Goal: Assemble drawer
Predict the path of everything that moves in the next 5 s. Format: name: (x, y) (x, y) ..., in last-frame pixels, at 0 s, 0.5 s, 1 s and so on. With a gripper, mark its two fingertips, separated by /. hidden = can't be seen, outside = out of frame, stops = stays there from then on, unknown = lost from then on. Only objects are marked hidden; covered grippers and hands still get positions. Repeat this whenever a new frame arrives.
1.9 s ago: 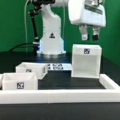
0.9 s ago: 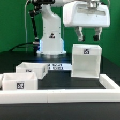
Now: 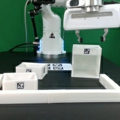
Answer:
white drawer housing: (86, 61) (86, 61) (86, 61) (86, 61) (86, 61) (86, 61) (84, 62) (79, 64) (75, 68) (74, 71) (75, 70)
gripper: (83, 42)/(101, 41) (87, 43)/(104, 42) (88, 45)/(105, 44) (92, 50)/(107, 49) (97, 51)/(102, 50) (99, 51)/(100, 51) (96, 50)/(97, 50) (92, 53)/(93, 53) (91, 56)/(92, 56) (91, 58)/(92, 58) (93, 57)/(94, 57)

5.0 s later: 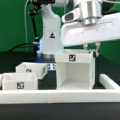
white drawer housing: (75, 70) (82, 69) (85, 68) (88, 68) (93, 70) (96, 73) (97, 74) stops
gripper: (93, 57)/(94, 57) (98, 57)/(99, 57) (99, 56)/(100, 56) (99, 56)/(99, 55) (102, 58)/(103, 58) (107, 61)/(108, 61) (106, 62)/(109, 61) (93, 53)/(108, 48) (85, 49)/(102, 42) (71, 47)/(93, 42) (66, 47)/(88, 43)

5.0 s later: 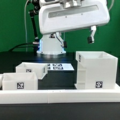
white drawer with knob: (20, 83) (20, 83) (20, 83) (20, 83) (20, 83) (20, 83) (20, 83) (20, 83) (21, 83) (25, 80) (26, 80)
gripper: (66, 47)/(88, 43) (40, 52)/(60, 51) (41, 56)/(60, 52) (25, 67)/(45, 63) (22, 69)/(42, 66) (22, 79)/(41, 77) (24, 84)/(42, 82) (28, 84)/(40, 82) (33, 83)/(34, 83) (36, 80)/(37, 80) (35, 79)/(36, 79)

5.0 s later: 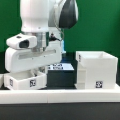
white drawer with knob: (26, 80) (35, 80) (40, 81) (49, 82) (52, 82) (60, 83) (63, 83) (66, 83) (68, 83) (70, 84) (72, 84)
gripper: (35, 79)/(36, 79) (38, 78)/(39, 78) (37, 78)/(37, 78) (44, 79)/(44, 79) (47, 80)/(47, 79) (54, 81)/(54, 80) (57, 81)/(57, 81) (59, 82)/(59, 81) (60, 82)/(60, 81) (61, 82)/(61, 82) (62, 83)/(62, 82)

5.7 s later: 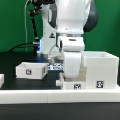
white drawer with knob: (75, 83) (74, 84) (74, 84) (74, 84) (74, 84) (74, 84) (74, 84) (77, 84) (80, 84) (81, 84) (86, 84)
gripper: (67, 82)/(67, 82) (66, 83)/(66, 82) (68, 79)/(66, 74) (57, 74)/(55, 69) (42, 80)/(41, 74) (42, 88)/(41, 80) (57, 90)/(55, 82) (61, 90)/(59, 82) (65, 91)/(63, 82) (66, 91)/(63, 82) (71, 90)/(67, 81)

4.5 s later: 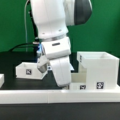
white drawer with knob: (81, 84) (86, 84) (89, 84) (91, 84) (92, 84) stops
gripper: (66, 91)/(63, 82) (71, 90)/(67, 81) (78, 89)/(74, 81) (76, 90)/(72, 81) (57, 81)/(56, 74) (52, 70)/(53, 65) (49, 71)/(53, 65) (33, 61)/(46, 58) (31, 61)/(48, 59) (35, 62)/(51, 61) (38, 71)/(54, 70)

